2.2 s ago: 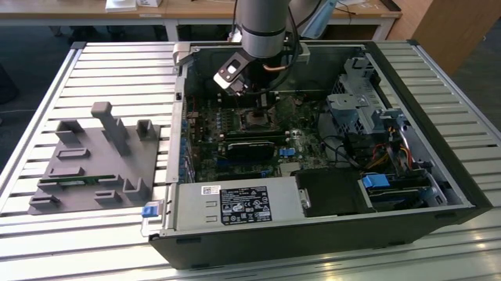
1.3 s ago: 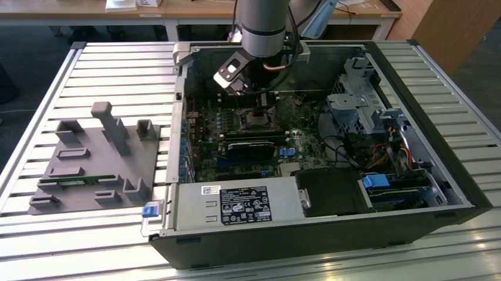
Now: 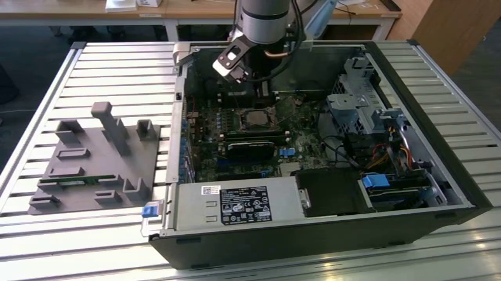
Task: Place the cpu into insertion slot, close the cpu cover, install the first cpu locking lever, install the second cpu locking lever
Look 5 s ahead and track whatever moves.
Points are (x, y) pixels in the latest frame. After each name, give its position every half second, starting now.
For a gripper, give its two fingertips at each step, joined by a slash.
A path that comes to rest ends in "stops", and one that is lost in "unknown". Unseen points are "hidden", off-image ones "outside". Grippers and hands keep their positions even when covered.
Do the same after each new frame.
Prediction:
gripper: (259, 112)/(259, 112) (259, 113)/(259, 113) (260, 116)/(260, 116) (265, 116)/(265, 116) (265, 115)/(265, 114) (266, 113)/(266, 112) (269, 112)/(269, 112) (270, 111)/(270, 111) (270, 110)/(270, 110) (274, 110)/(273, 109) (279, 109)/(279, 109)

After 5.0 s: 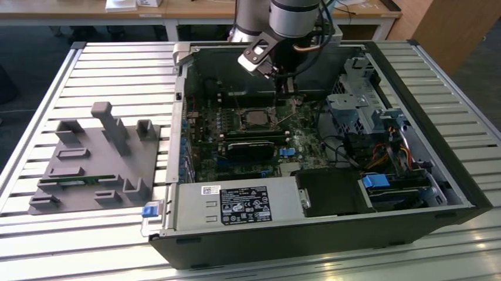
gripper: (279, 109)/(279, 109) (281, 107)/(281, 107) (284, 107)/(284, 106) (286, 107)/(286, 106) (287, 107)/(287, 106) (288, 107)/(288, 106) (290, 106)/(290, 106) (293, 106)/(293, 106) (295, 106)/(295, 106) stops

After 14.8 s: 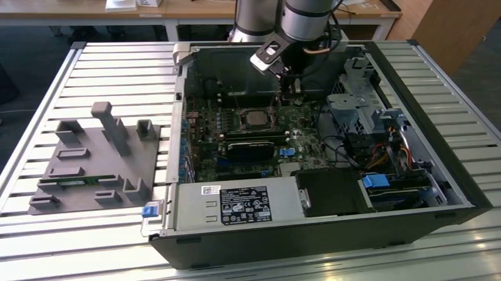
gripper: (283, 109)/(283, 108) (282, 109)/(282, 108) (281, 109)/(281, 108) (280, 109)/(280, 109) (278, 111)/(278, 111) (275, 113)/(275, 112) (274, 114)/(274, 114) (272, 114)/(272, 114) (271, 114)/(271, 114) (269, 115)/(269, 114) (266, 115)/(266, 115)

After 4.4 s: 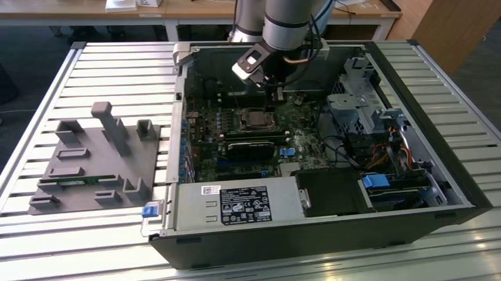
metal CPU locking lever: (269, 116) (268, 117) (266, 118) (265, 119) (263, 120) (263, 121) stops
gripper: (269, 115)/(269, 114) (266, 115)/(266, 115) (265, 116)/(265, 116) (258, 118)/(258, 118) (255, 119)/(255, 119) stops

